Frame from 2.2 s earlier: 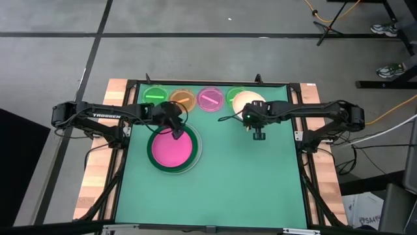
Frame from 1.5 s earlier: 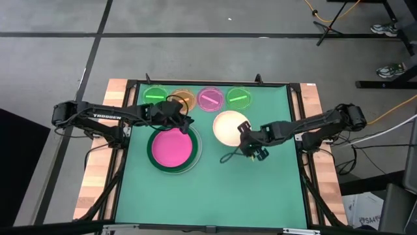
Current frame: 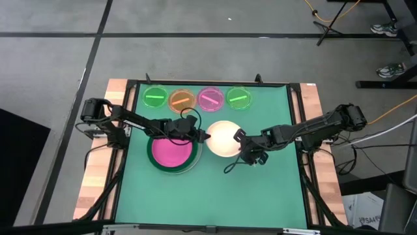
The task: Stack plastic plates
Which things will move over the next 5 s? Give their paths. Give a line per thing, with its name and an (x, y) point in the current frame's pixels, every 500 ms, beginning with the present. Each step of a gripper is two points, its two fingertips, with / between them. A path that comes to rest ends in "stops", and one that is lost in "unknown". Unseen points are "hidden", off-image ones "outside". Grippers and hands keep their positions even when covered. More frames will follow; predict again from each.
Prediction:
cream plastic plate: (224, 138) (224, 138) (223, 138) (223, 137) (222, 136) (221, 137) (220, 142) (215, 142) (198, 142) (180, 142) (172, 142)
robot's left gripper: (208, 135)/(211, 136) (209, 136)/(211, 137) (209, 136)/(211, 137) (209, 136)/(211, 136) (209, 134)/(211, 134) (209, 130)/(211, 130) (210, 131)/(212, 131) (208, 128)/(209, 128) (192, 123)/(194, 123) (171, 127)/(173, 128) (165, 127)/(167, 128)

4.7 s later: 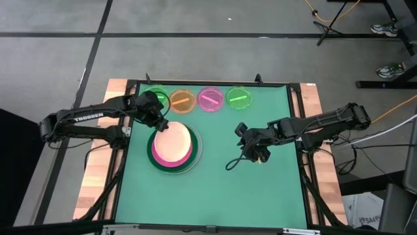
robot's right gripper: (240, 148)/(238, 145) (240, 148)/(238, 145) (240, 148)/(238, 145) (240, 147)/(238, 145) (240, 147)/(238, 144) (240, 133)/(238, 130) (240, 117)/(239, 114) (245, 112)/(244, 108) (243, 106)/(242, 103) (243, 111)/(242, 108) (241, 109)/(240, 106)

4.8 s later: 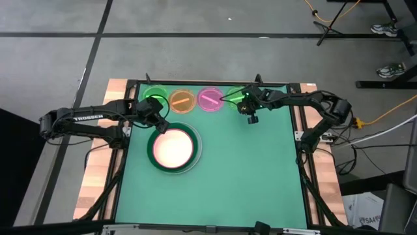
translucent green plate: (238, 98) (238, 98) (238, 98) (239, 98) (239, 98) (239, 97) (231, 104) (222, 111) (212, 119) (196, 126) (185, 134)
robot's right gripper: (241, 109)/(241, 106) (240, 111)/(240, 108) (241, 112)/(240, 109) (241, 111)/(240, 108) (241, 109)/(241, 109) (241, 109)/(241, 109) (243, 108)/(243, 108) (236, 118)/(236, 118) (223, 129)/(223, 129) (210, 135)/(210, 135) (194, 145)/(194, 145)

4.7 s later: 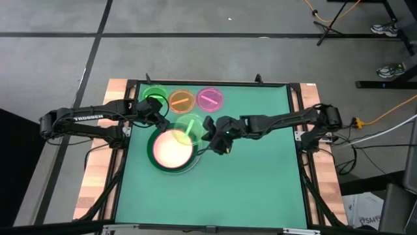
translucent green plate: (189, 129) (182, 137) (176, 145) (173, 148) (171, 148) (173, 148) stops
robot's left gripper: (164, 119)/(167, 121) (162, 115)/(166, 117) (161, 112)/(165, 114) (162, 111)/(166, 113) (162, 111)/(166, 113) (162, 111)/(166, 113) (162, 111)/(166, 113) (162, 110)/(165, 112) (157, 103)/(161, 106) stops
robot's right gripper: (202, 138)/(202, 138) (191, 147)/(191, 147) (188, 151)/(188, 151) (187, 154)/(187, 154) (185, 153)/(185, 153) (186, 154)/(184, 152) (189, 154)/(187, 152) (193, 146)/(190, 144) (207, 140)/(206, 137) (236, 140)/(234, 137) (251, 134)/(250, 130)

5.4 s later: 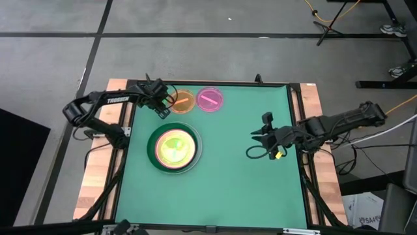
translucent green plate: (155, 97) (155, 97) (155, 97) (155, 97) (155, 97) (155, 96) (154, 96) (157, 101) (166, 121) (172, 138) (174, 142)
robot's left gripper: (160, 105)/(163, 108) (159, 104)/(161, 107) (158, 104)/(161, 107) (159, 105)/(161, 107) (159, 105)/(160, 106) (160, 106)/(160, 106) (161, 103)/(161, 103) (169, 106)/(169, 107) (182, 127)/(182, 127) (180, 146)/(180, 146) (182, 155)/(182, 155)

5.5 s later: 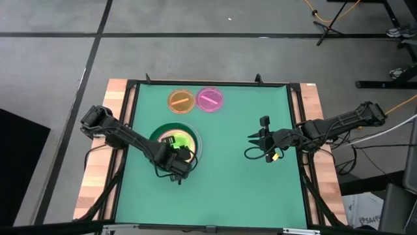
robot's left gripper: (179, 157)/(179, 158) (179, 158)/(179, 159) (178, 157)/(179, 160) (179, 155)/(180, 158) (180, 149)/(181, 157) (183, 150)/(185, 158) (185, 148)/(187, 156) (190, 131)/(193, 138) (194, 109)/(198, 115) (187, 96)/(192, 101) (188, 104)/(192, 109)

